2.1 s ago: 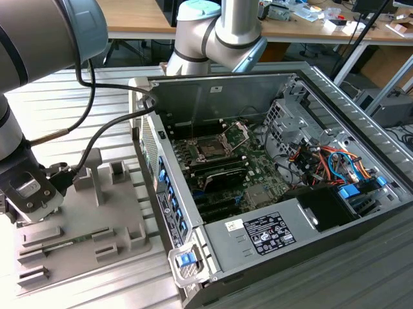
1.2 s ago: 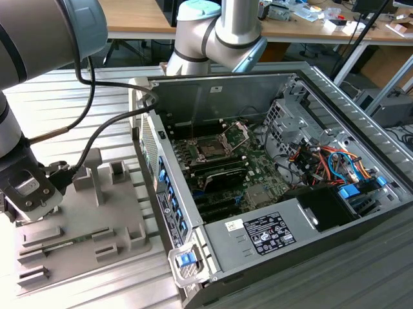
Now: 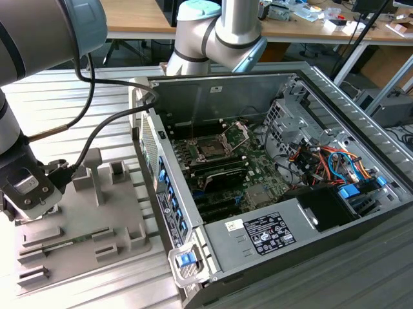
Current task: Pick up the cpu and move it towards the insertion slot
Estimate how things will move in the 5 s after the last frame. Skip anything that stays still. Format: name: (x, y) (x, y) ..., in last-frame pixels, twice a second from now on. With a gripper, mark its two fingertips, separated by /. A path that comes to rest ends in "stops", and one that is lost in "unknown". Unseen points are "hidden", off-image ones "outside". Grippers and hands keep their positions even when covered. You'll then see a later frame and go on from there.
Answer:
cpu chip: (29, 216) (29, 215) (29, 215) (29, 214) (28, 214) (27, 213) (27, 212) (26, 211) stops
robot gripper: (14, 220)/(46, 212) (14, 219)/(45, 212) (13, 219)/(45, 211) (13, 218)/(45, 211) (13, 218)/(44, 210) (12, 217)/(44, 209) (12, 216)/(43, 208) (11, 215)/(43, 207) stops

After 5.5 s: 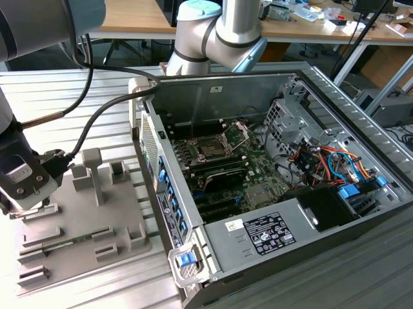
cpu chip: (24, 209) (23, 208) (23, 207) (22, 206) (21, 205) (21, 204) (20, 203) (20, 202) stops
robot gripper: (8, 212)/(41, 205) (8, 212)/(41, 204) (7, 211)/(40, 203) (6, 210)/(40, 202) (6, 209)/(39, 201) (5, 208)/(39, 200) (4, 207)/(38, 199) (4, 206)/(38, 198) stops

